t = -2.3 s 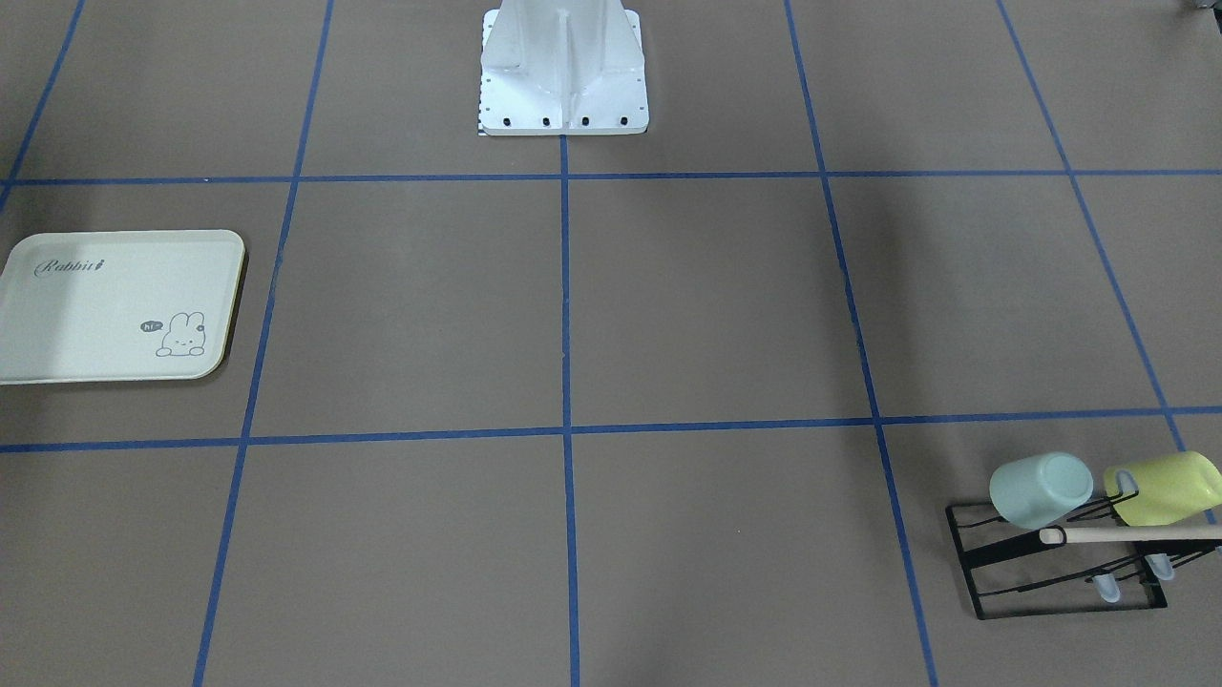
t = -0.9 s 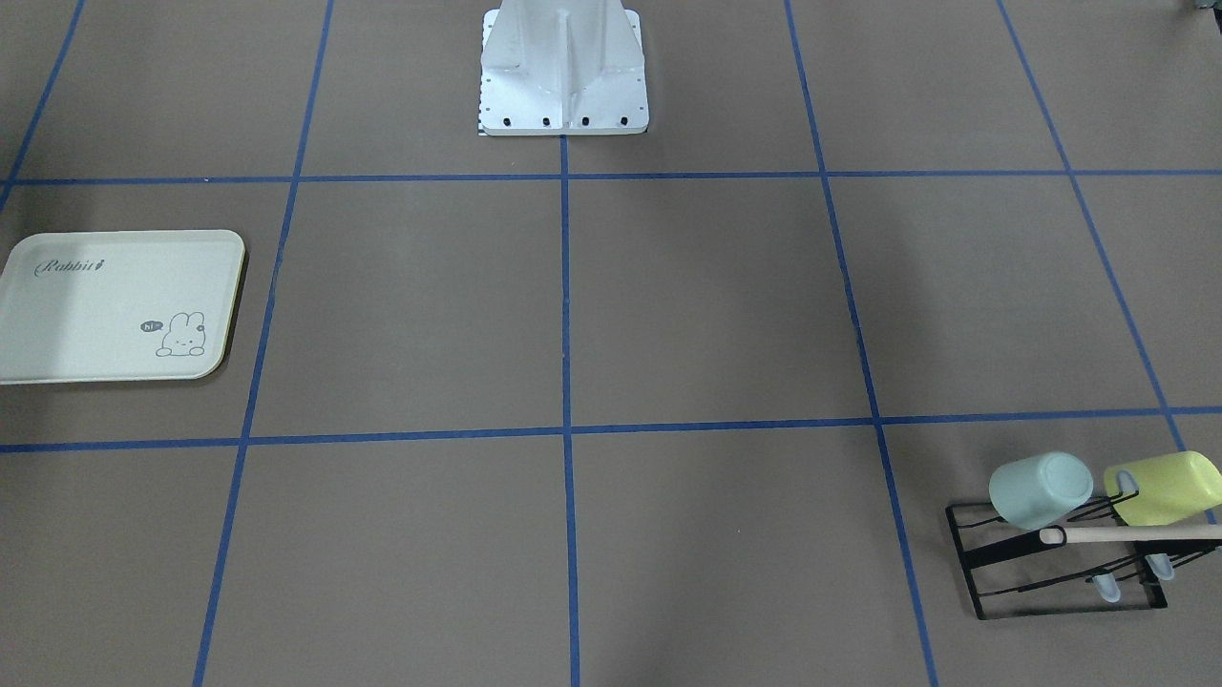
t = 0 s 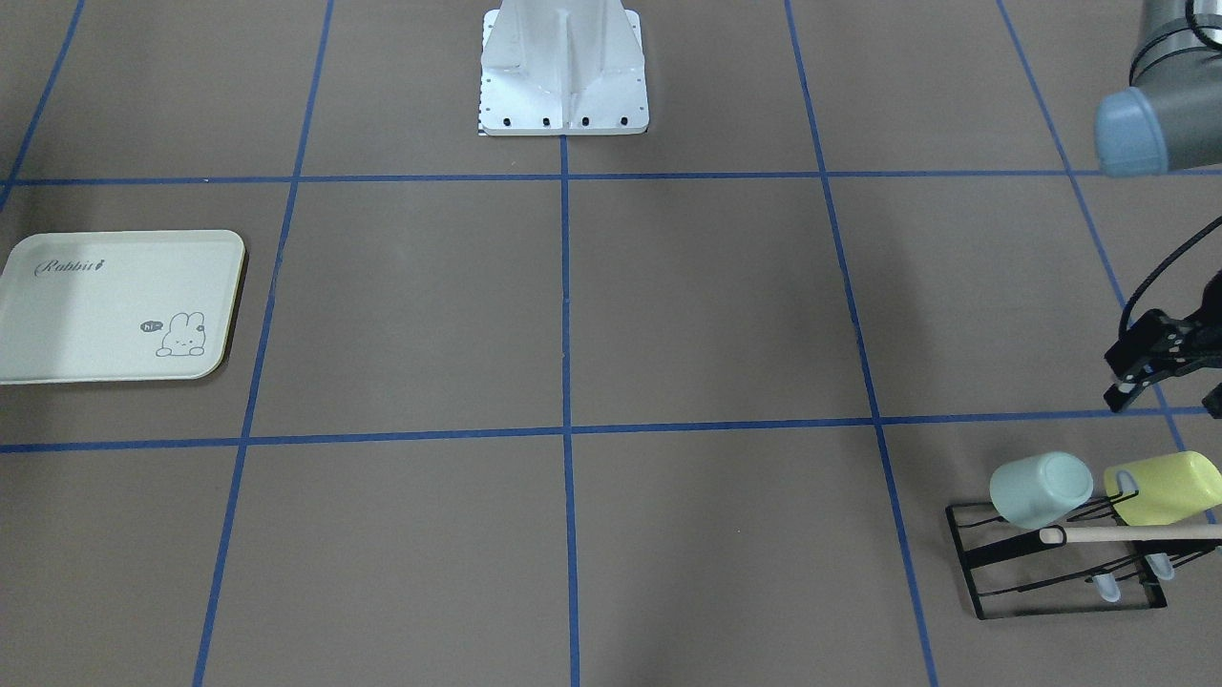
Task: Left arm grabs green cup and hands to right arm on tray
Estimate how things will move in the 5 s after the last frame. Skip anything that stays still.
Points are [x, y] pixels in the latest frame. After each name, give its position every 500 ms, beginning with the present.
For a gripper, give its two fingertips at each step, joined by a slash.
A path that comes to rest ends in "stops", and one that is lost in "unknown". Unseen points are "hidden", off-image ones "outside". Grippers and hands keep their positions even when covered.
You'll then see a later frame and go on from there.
pale green cup: [1041, 489] [1041, 489] [1041, 489] [1041, 489] [1041, 489] [1041, 489] [1042, 489] [1050, 490] [1058, 491] [1070, 489] [1093, 478]
robot's left gripper: [1204, 413]/[1112, 408] [1136, 447]/[1057, 460] [1112, 456]/[1035, 471] [1085, 459]/[1009, 473] [1084, 463]/[1007, 477] [1084, 471]/[1007, 483] [1090, 476]/[1012, 488] [1097, 481]/[1021, 492] [1087, 488]/[1027, 497] [1120, 495]/[1062, 505] [1137, 487]/[1078, 495]

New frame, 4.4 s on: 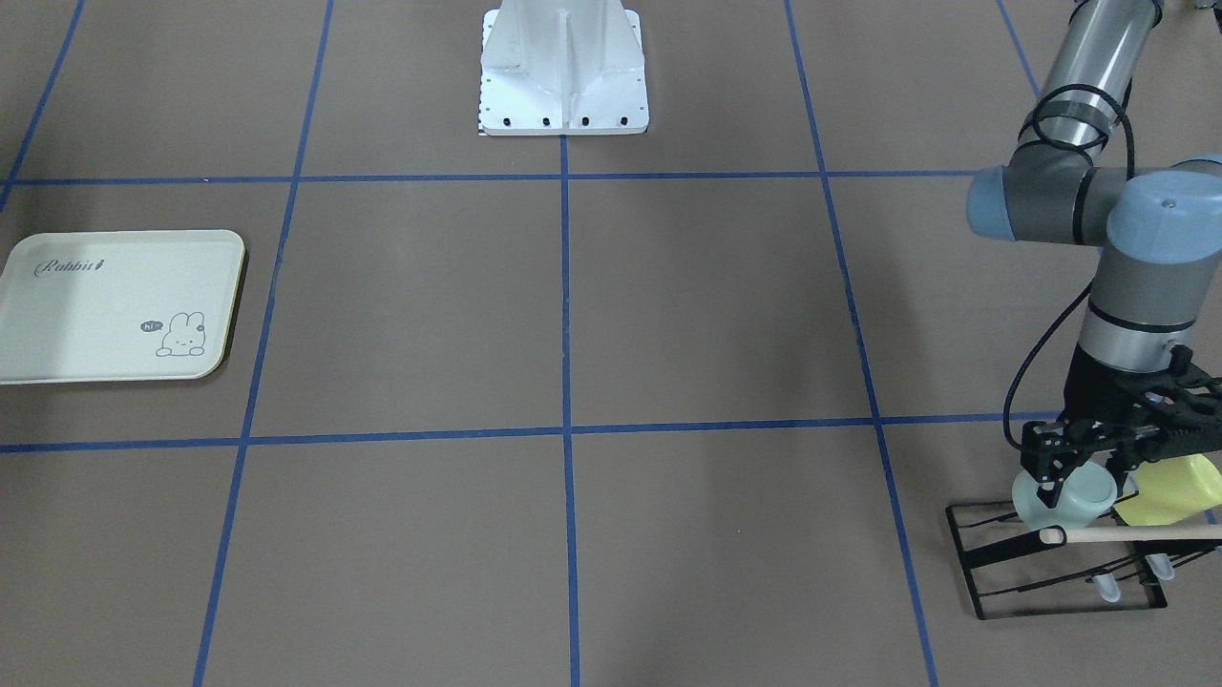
pale green cup: [1064, 492] [1086, 481] [1109, 469] [1084, 456] [1035, 441] [984, 425] [876, 369] [769, 314] [677, 259] [603, 205] [591, 193]
robot's left gripper: [1106, 493]/[1049, 502] [1136, 491]/[1077, 499] [1148, 471]/[1089, 479] [1192, 432]/[1128, 442] [1140, 421]/[1084, 436] [1026, 414]/[980, 431] [864, 377]/[828, 391] [770, 325]/[755, 334] [686, 238]/[677, 246] [630, 203]/[620, 213] [606, 194]/[596, 206]
robot's right gripper: outside outside outside outside outside outside [240, 425]/[194, 443] [378, 307]/[364, 345] [450, 194]/[441, 251] [471, 123]/[465, 196] [489, 77]/[487, 164]

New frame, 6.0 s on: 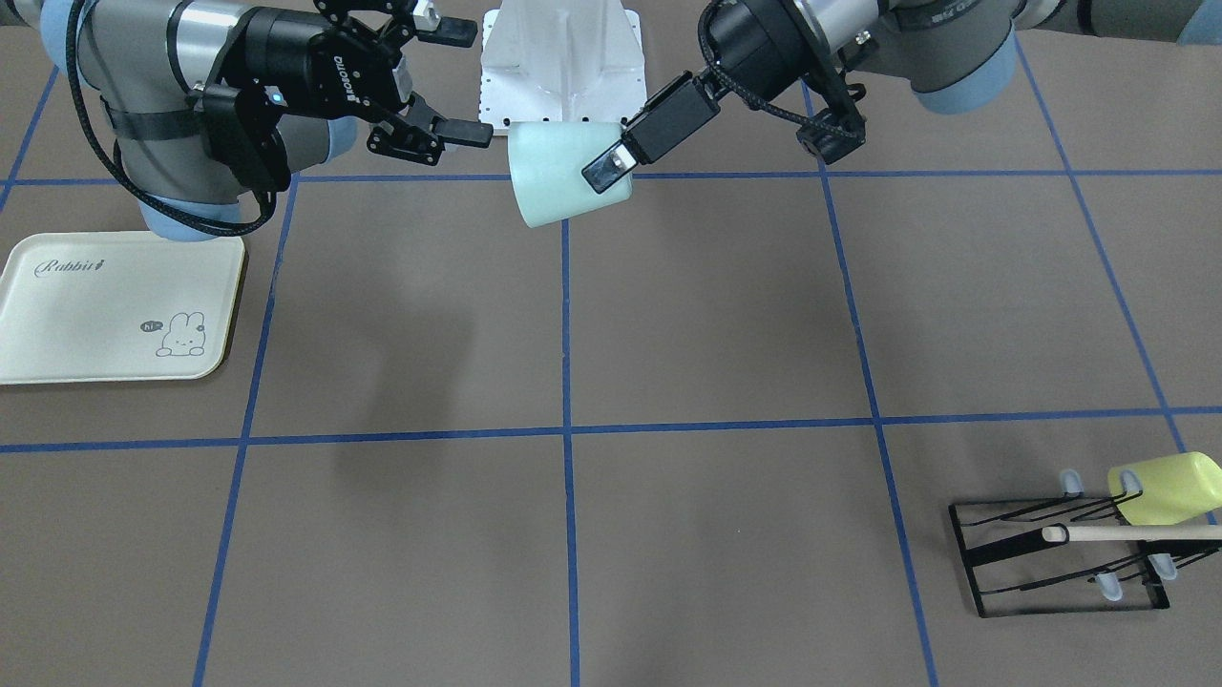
pale green cup: [569, 172] [557, 161] [545, 151] [534, 141] [529, 136] [525, 134] stops
robot's left gripper: [595, 172]/[587, 184] [590, 163]/[581, 174] [577, 153]/[566, 164] [564, 144]/[551, 156] [557, 140]/[543, 152] stops
robot's right gripper: [469, 36]/[485, 133] [463, 39]/[480, 137] [462, 42]/[480, 138] [462, 44]/[479, 140] [464, 50]/[480, 144] [469, 51]/[484, 142] [477, 59]/[489, 135] [482, 69]/[491, 133] [487, 77]/[494, 124] [488, 80]/[494, 118] [488, 87]/[493, 124]

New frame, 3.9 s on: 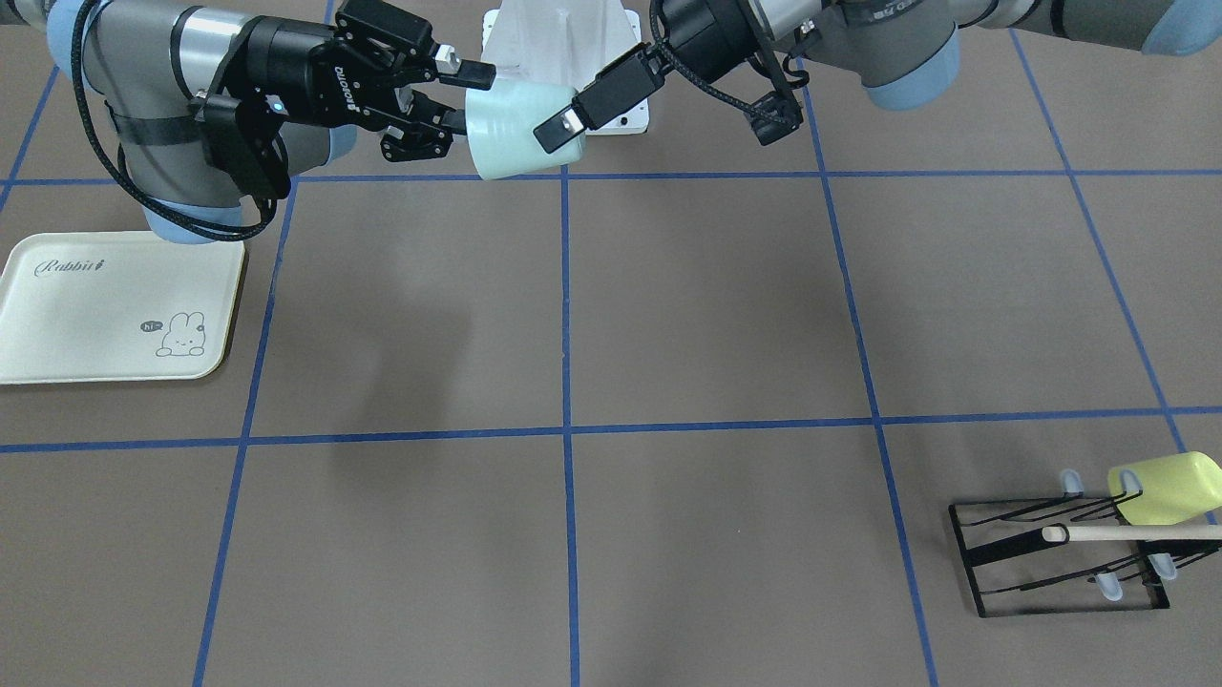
pale green cup: [523, 128] [524, 127] [525, 126] [525, 126] [525, 129] [525, 134] [525, 139] [525, 145] [522, 148] [443, 235] [330, 304]
robot's left gripper: [552, 133]/[539, 144] [552, 134]/[539, 145] [553, 134]/[540, 145] [553, 134]/[540, 145] [552, 135]/[539, 146] [554, 141]/[540, 153] [554, 141]/[540, 153] [562, 139]/[544, 151] [571, 141]/[548, 145] [574, 149]/[550, 153] [592, 173]/[556, 159]
robot's right gripper: [486, 76]/[493, 126] [489, 79]/[494, 118] [488, 86]/[493, 124] [489, 96]/[494, 127] [488, 103]/[492, 132] [490, 102]/[493, 123] [487, 111]/[489, 124] [487, 111]/[488, 118] [485, 115]/[485, 119] [426, 190]/[426, 193] [297, 312]/[296, 315]

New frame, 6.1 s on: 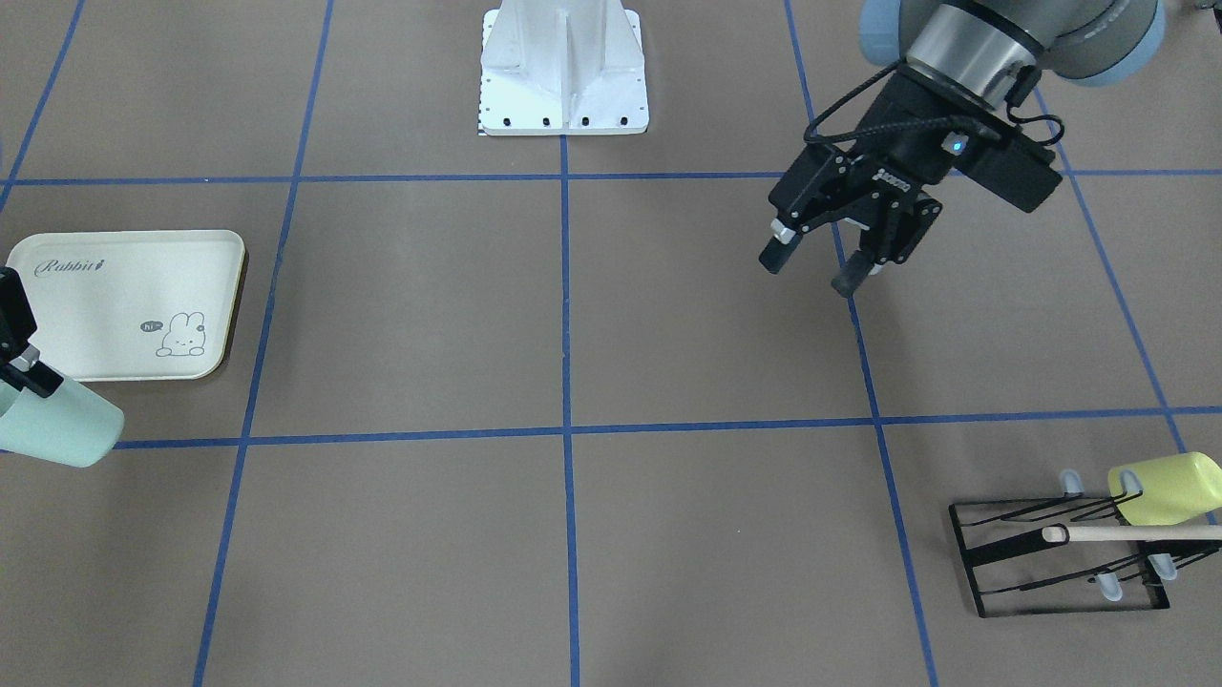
pale green cup: [57, 422] [40, 381] [39, 330] [55, 292] [78, 287] [100, 281] [113, 279] stops
robot's left gripper: [836, 294]/[769, 271] [975, 318]/[902, 307] [1080, 318]/[997, 309] [1120, 315]/[1030, 305] [1123, 312]/[1033, 301] [1122, 313]/[1032, 303] [1122, 312]/[1032, 302] [1122, 312]/[1032, 302] [1145, 303]/[1057, 296] [1185, 300]/[1097, 298] outside/[1215, 270]
robot's right gripper: [41, 400]/[38, 401] [15, 371]/[12, 372] [50, 314]/[46, 315] [77, 281]/[74, 282] [110, 282]/[107, 283] [115, 283]/[112, 284] [136, 278]/[98, 287] [141, 258]/[56, 277] [69, 270]/outside [0, 313]/outside outside

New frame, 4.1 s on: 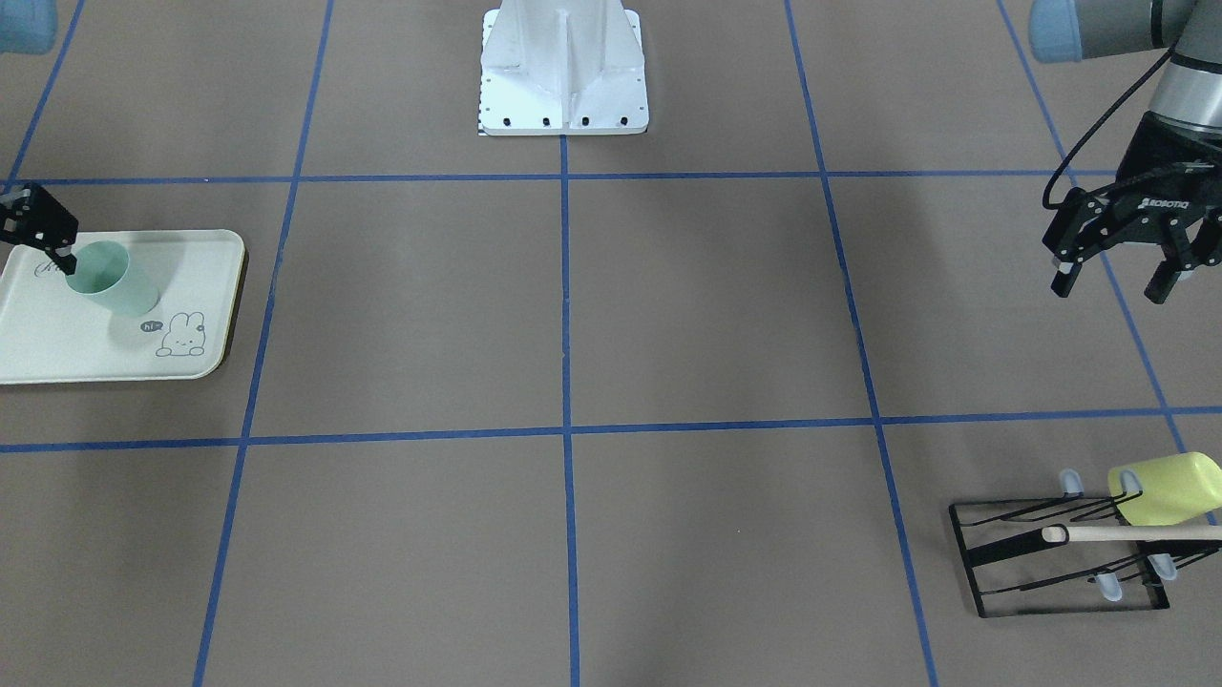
robot's left gripper: [1149, 301]/[1062, 295] [1201, 299]/[1112, 296] outside outside outside outside outside outside stops
robot's right gripper: [58, 277]/outside outside outside outside outside outside outside outside outside stops

